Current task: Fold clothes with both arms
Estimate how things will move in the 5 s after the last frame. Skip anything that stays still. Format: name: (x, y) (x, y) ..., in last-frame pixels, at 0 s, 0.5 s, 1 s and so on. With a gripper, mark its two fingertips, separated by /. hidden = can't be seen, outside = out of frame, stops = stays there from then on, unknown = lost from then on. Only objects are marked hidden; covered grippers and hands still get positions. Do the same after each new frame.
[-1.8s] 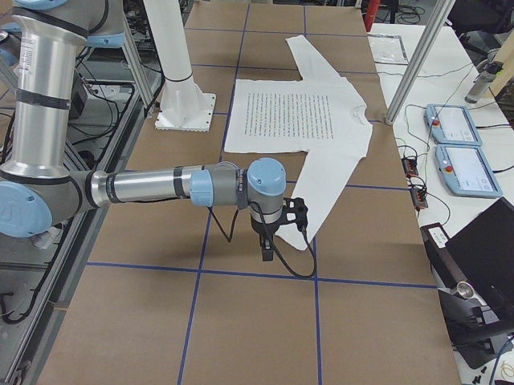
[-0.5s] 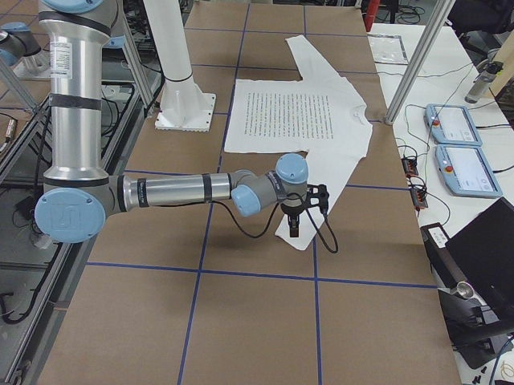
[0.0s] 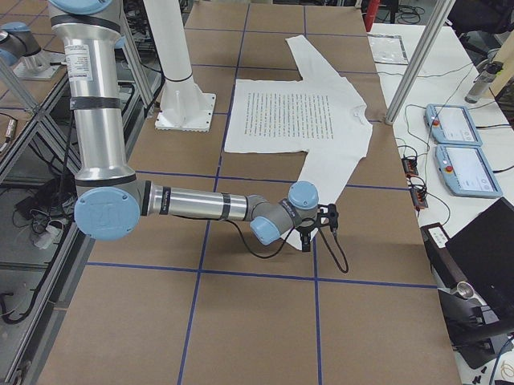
robot's right gripper: (304, 224)/(306, 247) (303, 229)/(304, 250) (299, 236)/(300, 256) (299, 240)/(300, 253) (301, 241)/(301, 247) (304, 231)/(304, 232) (312, 191)/(312, 191) (324, 133)/(324, 133) (331, 91)/(331, 92) (334, 68)/(334, 68) (324, 71)/(324, 72)

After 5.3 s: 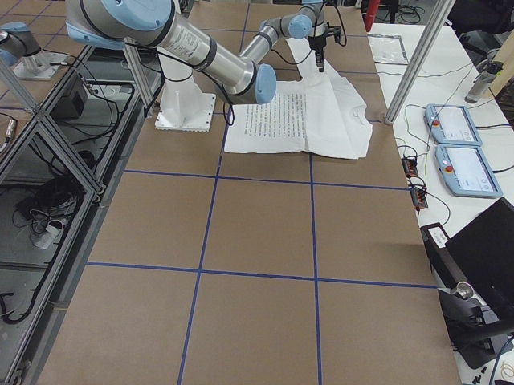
robot's left gripper: outside outside outside outside (301, 7)/(297, 13) (291, 13)/(287, 19) (286, 24)/(284, 30) (287, 33)/(286, 40) (290, 37)/(287, 44) (287, 40)/(286, 46) (287, 41)/(285, 46)
robot's right gripper: (321, 72)/(321, 72) (322, 67)/(321, 71) (326, 59)/(324, 69) (332, 73)/(333, 83) (340, 97)/(346, 110) (333, 136)/(344, 152) (310, 164)/(321, 183) (306, 167)/(316, 186) stops

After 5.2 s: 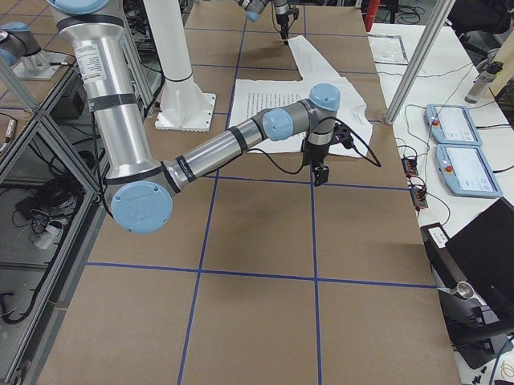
robot's left gripper: (287, 42)/(286, 46) (288, 43)/(288, 43) (296, 40)/(296, 40) (311, 44)/(311, 44) (323, 54)/(323, 54) (320, 67)/(320, 67) (318, 83)/(318, 83) (304, 101)/(304, 101) (294, 113)/(294, 113) (287, 113)/(286, 116) (294, 81)/(290, 87)
robot's right gripper: (306, 166)/(317, 185) (307, 165)/(317, 184) (307, 165)/(317, 184) (306, 166)/(317, 185) (307, 166)/(317, 185) (307, 166)/(317, 185) (307, 166)/(317, 185) (307, 166)/(317, 185) (307, 166)/(317, 185) (309, 162)/(319, 181) (309, 136)/(315, 153)

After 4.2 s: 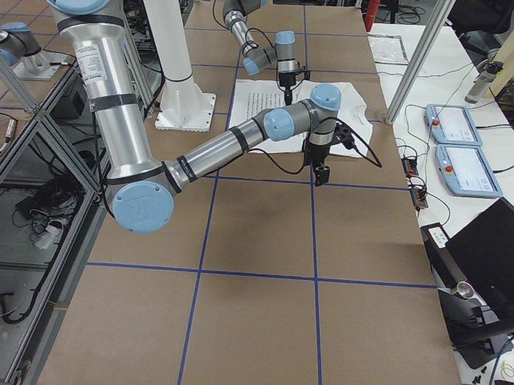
robot's left gripper: (289, 116)/(289, 117) (288, 101)/(286, 106) (300, 63)/(295, 70) (309, 42)/(302, 48) stops
robot's right gripper: (307, 166)/(317, 185) (311, 151)/(320, 169) (306, 125)/(310, 140) (304, 110)/(306, 121) (305, 111)/(304, 121) (303, 116)/(303, 123) (305, 116)/(306, 122) (306, 119)/(306, 125) stops

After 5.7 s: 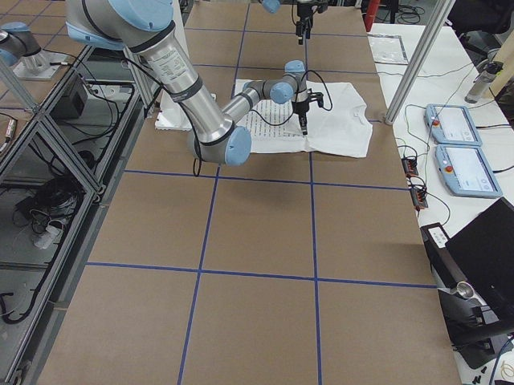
robot's left gripper: (307, 41)/(301, 46) (307, 41)/(301, 46) (307, 41)/(301, 46) (307, 41)/(300, 46) (297, 52)/(293, 58) (273, 59)/(271, 65) (255, 66)/(254, 70) (247, 75)/(247, 79) (243, 79)/(243, 83) (240, 81)/(240, 85) (239, 84)/(239, 85)
robot's right gripper: (305, 134)/(305, 135) (303, 137)/(303, 137) (302, 143)/(302, 143) (302, 141)/(303, 146) (292, 123)/(294, 136) (265, 121)/(264, 136) (246, 126)/(245, 142) (243, 130)/(243, 146) stops

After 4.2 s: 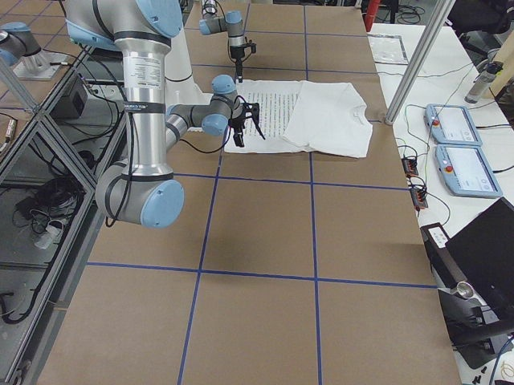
robot's right gripper: (243, 130)/(242, 146) (243, 130)/(242, 146) (243, 130)/(242, 147) (243, 130)/(242, 147) (242, 130)/(242, 147) (242, 131)/(241, 147) (238, 134)/(236, 151) (232, 134)/(228, 150) (233, 137)/(227, 149) (233, 140)/(227, 151) (232, 143)/(227, 153)

